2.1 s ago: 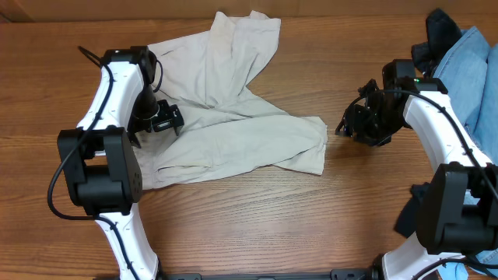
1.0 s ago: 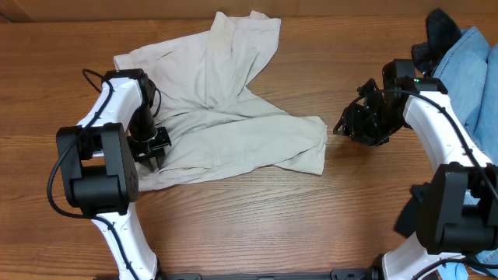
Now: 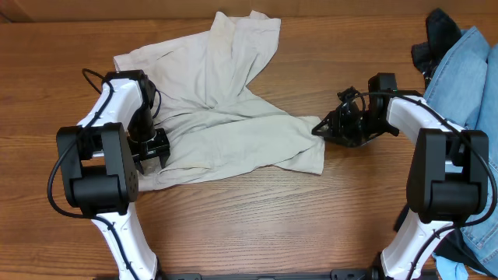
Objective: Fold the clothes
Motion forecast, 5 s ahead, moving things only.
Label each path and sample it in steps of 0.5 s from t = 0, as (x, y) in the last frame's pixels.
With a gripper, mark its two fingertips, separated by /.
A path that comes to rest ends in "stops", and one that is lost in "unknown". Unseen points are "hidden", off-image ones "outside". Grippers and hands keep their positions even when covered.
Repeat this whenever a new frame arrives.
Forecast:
beige shorts: (216, 110) (221, 106) (231, 107) (245, 114) (245, 114) (243, 114) (243, 114) (242, 116) (236, 131) stops
robot's left gripper: (145, 173)/(163, 167) (144, 173)/(164, 167) (144, 174)/(165, 167) (142, 180)/(165, 174) (166, 168)/(190, 157) (190, 185)/(207, 173) (196, 181)/(197, 180) (168, 176)/(168, 175) (172, 215)/(172, 215) (161, 172)/(169, 167) (164, 163)/(183, 150)
robot's right gripper: (313, 133)/(319, 137) (326, 89)/(326, 89) (356, 126)/(358, 126) (379, 158)/(383, 158) (379, 156)/(385, 157) (379, 155)/(385, 156) (379, 155)/(385, 156) (378, 156)/(383, 157) (378, 158)/(384, 159) (356, 139)/(361, 140) (343, 136)/(351, 137)

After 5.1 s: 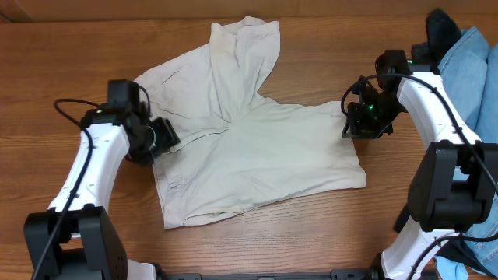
beige shorts: (235, 134) (235, 134) (235, 134) (224, 127) (209, 119) (209, 119) (207, 124) (203, 131) (202, 138) (202, 148) (202, 165)
robot's left gripper: (158, 151)/(177, 139) (145, 148)/(163, 133) (146, 139)/(157, 130) (146, 122)/(146, 122) (111, 113)/(137, 90) (155, 150)/(185, 134) (163, 179)/(192, 165) (152, 189)/(180, 177) (176, 141)/(208, 139) (181, 158)/(209, 157) (181, 194)/(206, 192)
robot's right gripper: (343, 136)/(351, 137) (343, 138)/(351, 139) (343, 140)/(351, 141) (344, 141)/(351, 142) (341, 139)/(349, 140) (306, 98)/(321, 96) (291, 81)/(314, 75) (300, 83)/(324, 78) (313, 86)/(338, 82) (314, 90)/(339, 86) (314, 92)/(340, 88)

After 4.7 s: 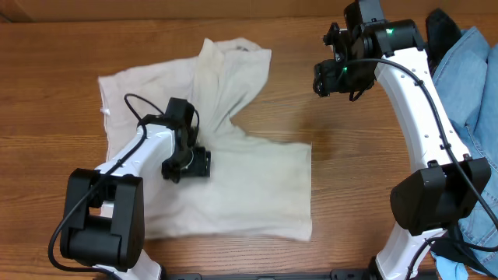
beige shorts: (202, 152) (202, 169) (202, 169) (202, 169) (202, 169) (202, 169) (203, 167) (204, 166) (208, 164) stops
robot's left gripper: (183, 178)/(208, 177) (182, 189)/(208, 187) (136, 152)/(165, 138) (139, 157)/(167, 141) (143, 157)/(171, 141) (144, 156)/(173, 141) (150, 150)/(167, 142) stops
robot's right gripper: (314, 90)/(339, 86) (309, 91)/(336, 86) (255, 77)/(279, 68) (216, 89)/(235, 81) (217, 89)/(235, 82) (222, 91)/(235, 87) (240, 95)/(240, 95) (273, 91)/(273, 91) (299, 130)/(304, 129) (294, 103)/(311, 102) (301, 113)/(317, 113)

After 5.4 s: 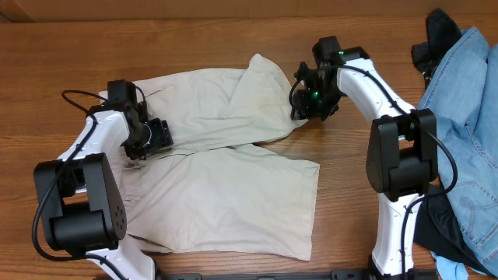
robot's right gripper: (292, 118)/(307, 116) (295, 121)/(305, 119) (305, 130)/(305, 130) (321, 141)/(323, 141) (321, 130)/(332, 129) (286, 87)/(301, 84) (277, 94)/(291, 90) (288, 104)/(288, 104) (306, 108)/(313, 108) (306, 76)/(319, 76) (283, 91)/(291, 90)

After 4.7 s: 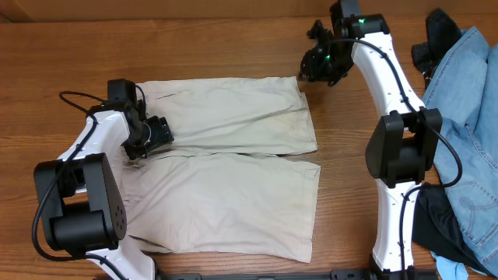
beige shorts: (215, 165) (215, 165) (215, 164) (215, 164) (216, 163) (216, 163) (216, 163) (216, 160) (218, 152) (220, 145) (221, 142)
robot's left gripper: (147, 150)/(170, 138) (146, 150)/(167, 138) (144, 146)/(167, 134) (140, 150)/(167, 138) (126, 146)/(158, 133) (136, 179)/(167, 166) (153, 202)/(176, 192) (158, 207)/(180, 197) (159, 182)/(182, 171) (161, 162)/(184, 153) (161, 150)/(185, 140)
robot's right gripper: (297, 80)/(307, 79) (279, 99)/(289, 97) (291, 92)/(309, 92) (325, 97)/(341, 99) (327, 86)/(346, 87) (311, 129)/(351, 127) (296, 193)/(309, 191) (295, 205)/(308, 204) (291, 185)/(303, 185) (301, 155)/(312, 155) (311, 135)/(322, 136)

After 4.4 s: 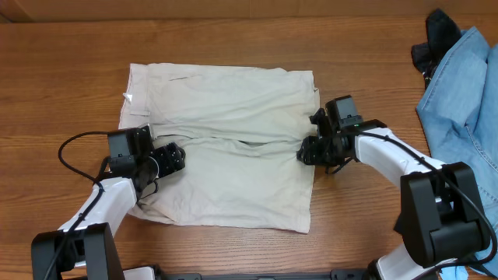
beige shorts: (219, 145) (221, 143) (222, 140) (223, 137) (223, 137) (223, 137) (225, 138) stops
robot's left gripper: (161, 163)/(184, 153) (161, 153)/(185, 143) (159, 159)/(188, 148) (131, 190)/(165, 168) (120, 219)/(144, 186) (128, 223)/(147, 193) (141, 207)/(141, 207) (145, 215)/(146, 213) (144, 216)/(147, 213) (145, 215)/(146, 213) (147, 210)/(147, 210)
robot's right gripper: (299, 157)/(311, 158) (307, 140)/(320, 140) (324, 120)/(352, 122) (333, 136)/(368, 139) (330, 139)/(365, 143) (330, 139)/(365, 144) (333, 152)/(367, 158) (322, 186)/(353, 197) (309, 207)/(329, 221) (315, 202)/(322, 209) (329, 198)/(330, 198)

